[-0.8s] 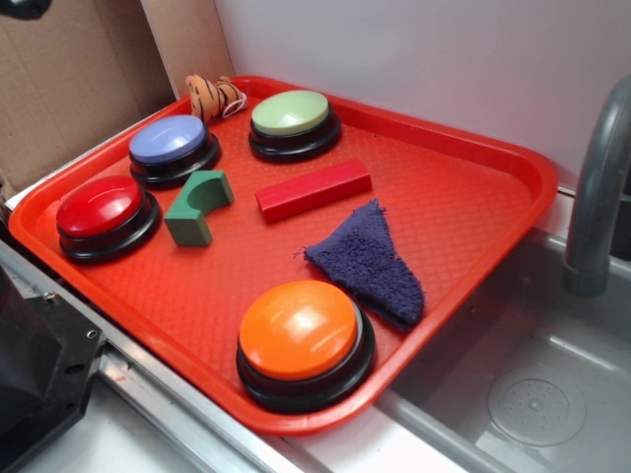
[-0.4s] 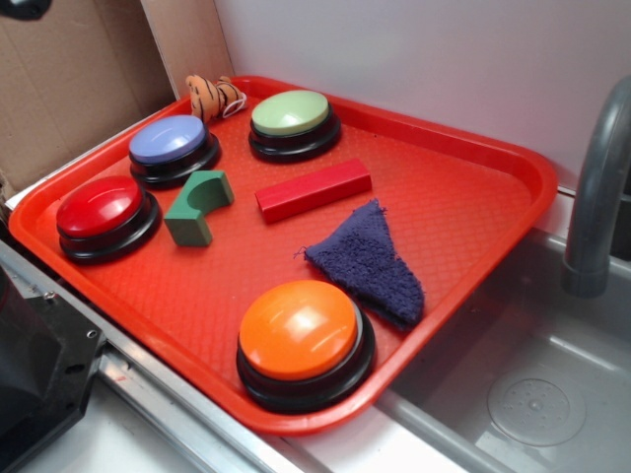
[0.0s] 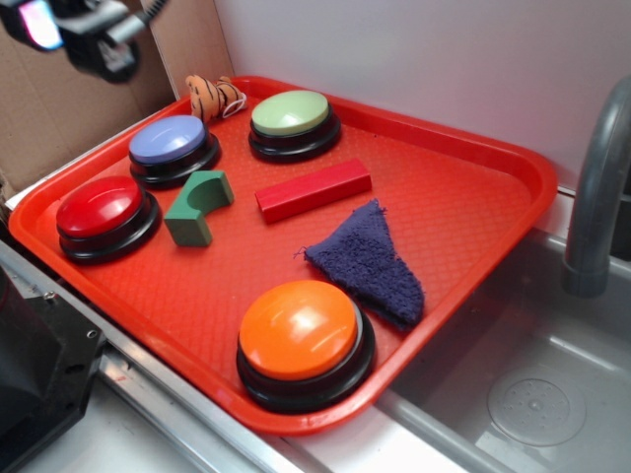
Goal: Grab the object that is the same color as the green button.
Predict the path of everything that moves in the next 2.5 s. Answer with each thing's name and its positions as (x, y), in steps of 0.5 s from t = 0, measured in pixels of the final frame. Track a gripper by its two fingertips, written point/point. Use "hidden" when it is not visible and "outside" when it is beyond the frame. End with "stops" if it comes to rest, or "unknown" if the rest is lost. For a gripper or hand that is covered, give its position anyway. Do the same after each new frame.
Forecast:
green arch block: (197, 207) (194, 209) (191, 211) (188, 207) (185, 200) (182, 194)
robot's right gripper: (59, 51)/(116, 73) (163, 148)/(226, 171) (186, 189)/(241, 216) (199, 202)/(245, 229) (204, 206)/(241, 227) (205, 164)/(248, 179)

